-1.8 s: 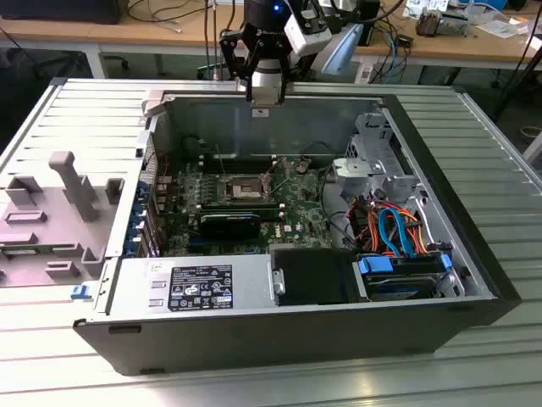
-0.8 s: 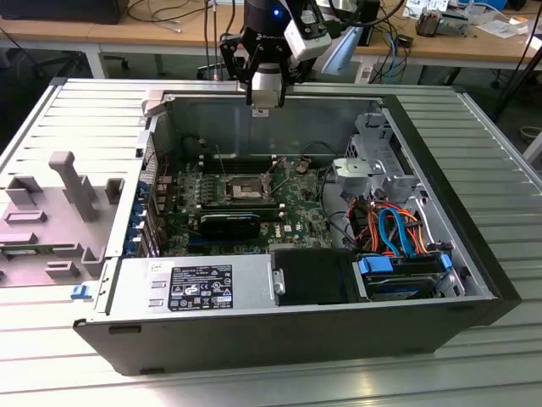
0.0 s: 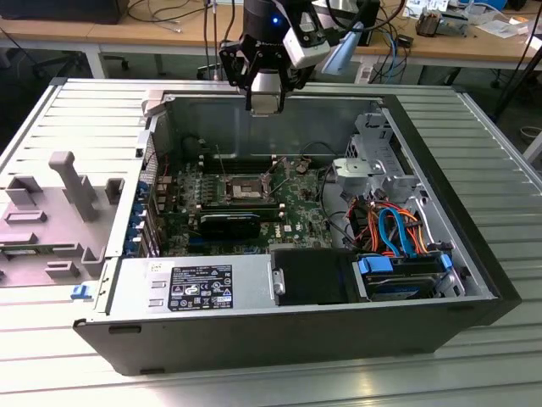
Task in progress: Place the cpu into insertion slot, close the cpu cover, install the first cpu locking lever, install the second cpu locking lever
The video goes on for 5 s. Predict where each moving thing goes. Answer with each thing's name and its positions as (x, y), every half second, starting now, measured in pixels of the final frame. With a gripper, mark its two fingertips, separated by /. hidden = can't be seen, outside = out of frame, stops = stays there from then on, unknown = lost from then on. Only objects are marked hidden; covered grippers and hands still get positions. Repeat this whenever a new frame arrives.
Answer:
CPU chip: (265, 104) (264, 104) (264, 106) (263, 107) (262, 108) (262, 109) (261, 113) (261, 117) (261, 120) (260, 122) (260, 125)
gripper: (278, 107)/(251, 105) (277, 109)/(250, 108) (277, 109)/(249, 108) (276, 111)/(248, 110) (275, 112)/(248, 111) (275, 113)/(248, 112) (274, 118)/(247, 117) (274, 121)/(247, 120) (273, 125)/(247, 125) stops

